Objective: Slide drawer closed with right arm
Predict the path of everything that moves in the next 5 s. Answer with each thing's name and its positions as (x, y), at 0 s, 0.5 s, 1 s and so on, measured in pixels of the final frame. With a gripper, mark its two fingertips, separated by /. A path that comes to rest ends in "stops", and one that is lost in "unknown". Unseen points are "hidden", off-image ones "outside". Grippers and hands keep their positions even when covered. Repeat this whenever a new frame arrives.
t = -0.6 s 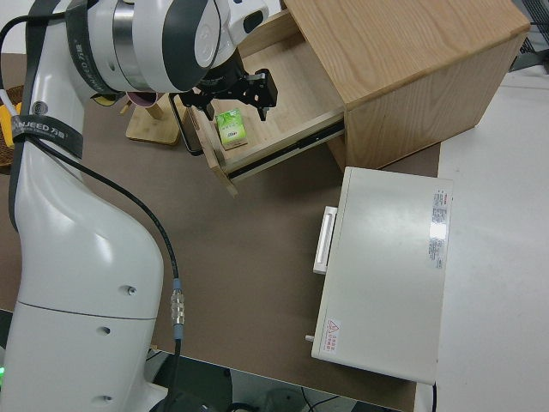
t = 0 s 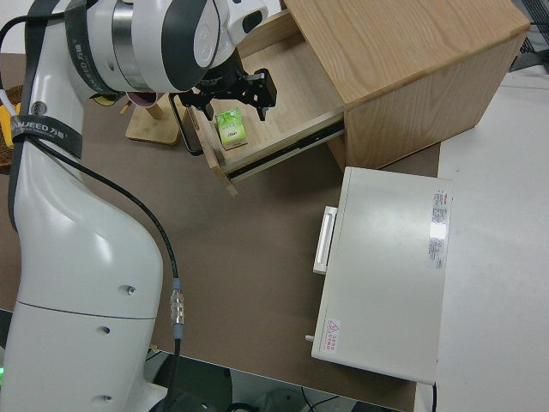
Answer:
black robot gripper: (211, 119)/(263, 120) (224, 122)/(251, 122) (232, 124)/(236, 124) (200, 126)/(204, 125) (168, 128)/(172, 126) (158, 138)/(162, 135) (147, 149)/(152, 144) (144, 156)/(149, 151) (155, 157)/(161, 152) (169, 156)/(175, 151) (186, 150)/(192, 146)

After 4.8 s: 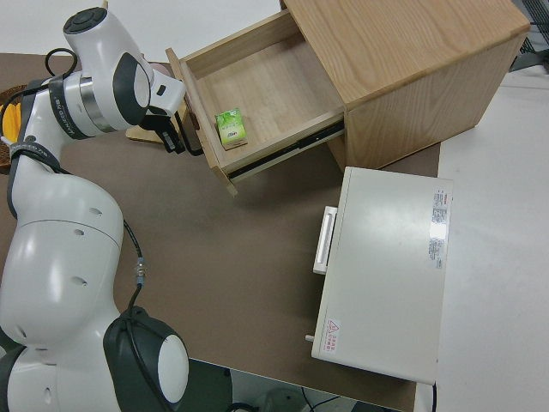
wooden drawer with black handle: (256, 100) (276, 90) (296, 81) (314, 73) (327, 67) (338, 62) (347, 58) (357, 53) (360, 52) stops
small green box: (231, 129) (252, 119) (273, 109) (291, 100) (303, 95) (313, 90) hidden hidden hidden hidden hidden
black robot gripper: (178, 154)/(184, 150) (198, 143)/(204, 139) (218, 131)/(225, 128) (236, 124)/(243, 120) (251, 123)/(258, 119) (266, 119)/(273, 115) (279, 116)/(286, 112) (292, 114)/(299, 110) (278, 115)/(284, 110) (258, 116)/(264, 111) (238, 118)/(243, 112)

